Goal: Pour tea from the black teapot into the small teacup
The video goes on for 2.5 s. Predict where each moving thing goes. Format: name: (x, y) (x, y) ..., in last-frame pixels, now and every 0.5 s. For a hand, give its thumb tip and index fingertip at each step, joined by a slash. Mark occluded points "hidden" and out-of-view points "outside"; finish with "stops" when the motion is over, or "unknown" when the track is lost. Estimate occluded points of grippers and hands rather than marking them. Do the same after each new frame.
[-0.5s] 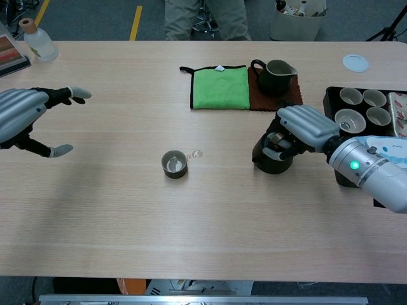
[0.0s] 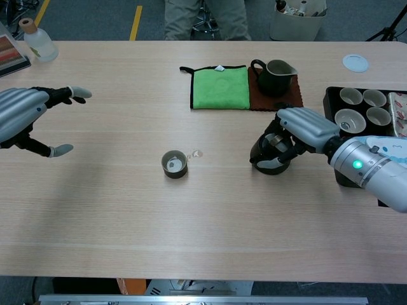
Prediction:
left robot hand: (72, 147)/(91, 95) (73, 147)/(92, 95) (71, 144)/(90, 91) (53, 131)/(68, 75) (4, 120)/(6, 58) outside
right robot hand: (258, 165)/(284, 149) (259, 161)/(279, 146) (269, 151)/(279, 135) (320, 116)/(314, 90) outside outside

